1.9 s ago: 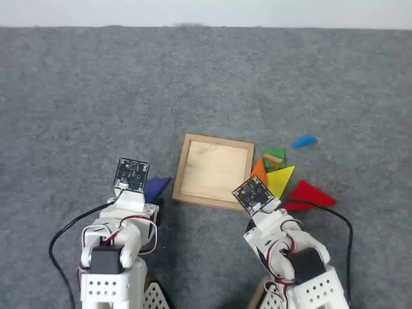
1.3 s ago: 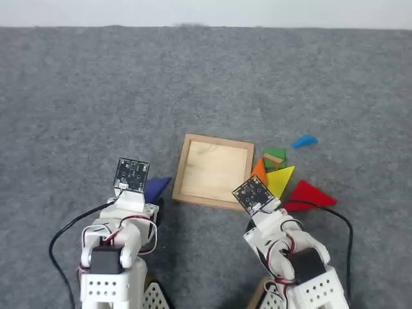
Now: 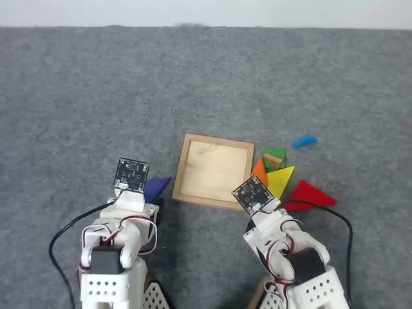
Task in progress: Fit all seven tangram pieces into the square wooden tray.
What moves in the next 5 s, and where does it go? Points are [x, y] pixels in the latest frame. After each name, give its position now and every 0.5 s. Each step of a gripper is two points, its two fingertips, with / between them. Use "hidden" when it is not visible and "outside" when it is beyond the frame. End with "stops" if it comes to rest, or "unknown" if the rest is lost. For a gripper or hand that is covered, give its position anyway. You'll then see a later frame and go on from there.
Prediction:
red large triangle: [307, 198] [307, 198] [307, 198] [307, 198] hidden [307, 198] [307, 198] [305, 195] [305, 194] [305, 173] [242, 143]
right gripper: [254, 214]/[259, 210] [263, 209]/[270, 205] [310, 196]/[318, 194] [296, 164]/[308, 160] [286, 191]/[298, 174] [301, 203]/[304, 180] [303, 208]/[304, 182] [306, 205]/[306, 184] [305, 203]/[306, 184] [301, 182]/[310, 165] [239, 151]/[254, 139]

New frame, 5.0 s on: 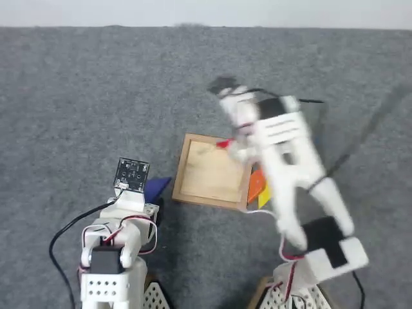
red large triangle: [242, 143] hidden hidden [204, 167] [204, 167] [199, 170] [197, 171] [208, 168] [219, 165] [223, 166] [223, 166]
yellow large triangle: [272, 183] [272, 183] [272, 183] [272, 183] [272, 183] [272, 183] [274, 184] [279, 184] [283, 184] stops
orange parallelogram: [257, 182] [257, 182] [257, 183] [257, 183] [257, 183] [257, 183] [260, 183] [267, 184] [274, 185] [277, 185] [277, 185]
square wooden tray: [214, 172] [214, 172] [213, 172] [212, 172] [212, 172] [210, 173] [213, 173] [224, 170] [234, 168] [238, 169] [238, 169]
right gripper: [239, 151]/[254, 139] [212, 158]/[228, 150] [198, 163]/[216, 156] [201, 155]/[218, 148] [208, 156]/[224, 149] [211, 159]/[224, 153] [218, 157]/[231, 152] [238, 160]/[250, 155] [257, 163]/[268, 158] [264, 159]/[275, 156] [288, 159]/[299, 157]

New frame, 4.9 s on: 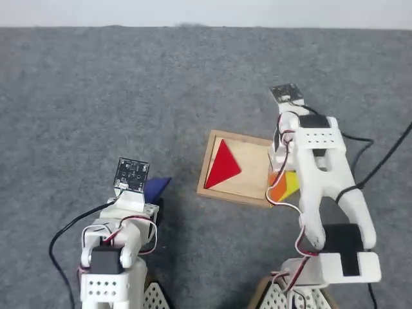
orange parallelogram: [277, 185] [277, 185] [288, 185] [310, 185] [332, 185] hidden [332, 185] [332, 185] [339, 186] [346, 186] [347, 188]
brown small triangle: hidden hidden [293, 162] [302, 158] [311, 154] hidden hidden hidden hidden hidden hidden
right gripper: [284, 158]/[295, 156] [304, 160]/[315, 160] [316, 163]/[328, 165] [320, 170]/[331, 171] [323, 176]/[335, 178] [297, 166]/[310, 168] [289, 157]/[302, 161] [284, 166]/[301, 169] [294, 167]/[311, 170] [303, 163]/[320, 168] [296, 158]/[312, 162]

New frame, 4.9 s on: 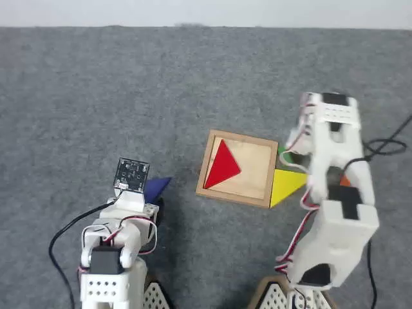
yellow large triangle: [286, 184] [286, 184] [286, 184] [286, 187] [285, 192] [285, 195] [285, 195] [296, 198] [300, 199] [290, 196] [288, 195]
green square: [289, 155] [290, 156] [291, 156] [293, 154] [296, 151] hidden [297, 148] hidden hidden hidden hidden
right gripper: [296, 158]/[313, 162] [294, 161]/[310, 165] [291, 165]/[308, 168] [297, 159]/[314, 161] [306, 150]/[323, 152] [295, 151]/[311, 151] [268, 182]/[285, 178] [286, 191]/[302, 190] [294, 193]/[307, 193] [290, 173]/[307, 173] [283, 171]/[304, 171]

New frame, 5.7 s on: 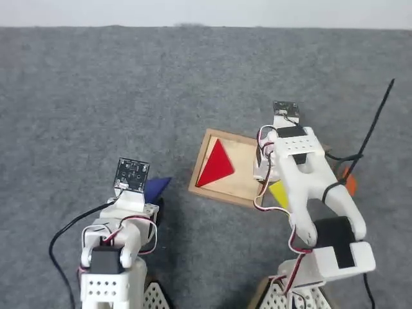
yellow large triangle: [288, 195] [289, 195] [291, 196] [293, 199] [294, 202] stops
right gripper: [275, 178]/[297, 178] [278, 183]/[302, 184] [279, 188]/[302, 187] [280, 193]/[302, 187] [279, 198]/[300, 186] [280, 204]/[301, 189] [282, 206]/[302, 190] [282, 200]/[302, 185] [281, 190]/[301, 175] [282, 195]/[302, 180] [281, 201]/[301, 187]

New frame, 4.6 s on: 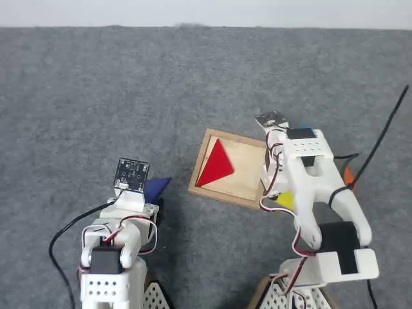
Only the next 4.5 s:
yellow large triangle: [294, 200] [296, 200] [295, 198] [293, 193] [285, 181] [265, 158] [251, 155] hidden hidden [239, 150]
right gripper: [282, 196]/[302, 182] [281, 202]/[301, 188] [283, 200]/[299, 188] [282, 192]/[298, 181] [271, 178]/[287, 166] [252, 161]/[265, 146] [243, 162]/[254, 145] [236, 162]/[244, 143] [235, 156]/[243, 136] [231, 139]/[245, 122]

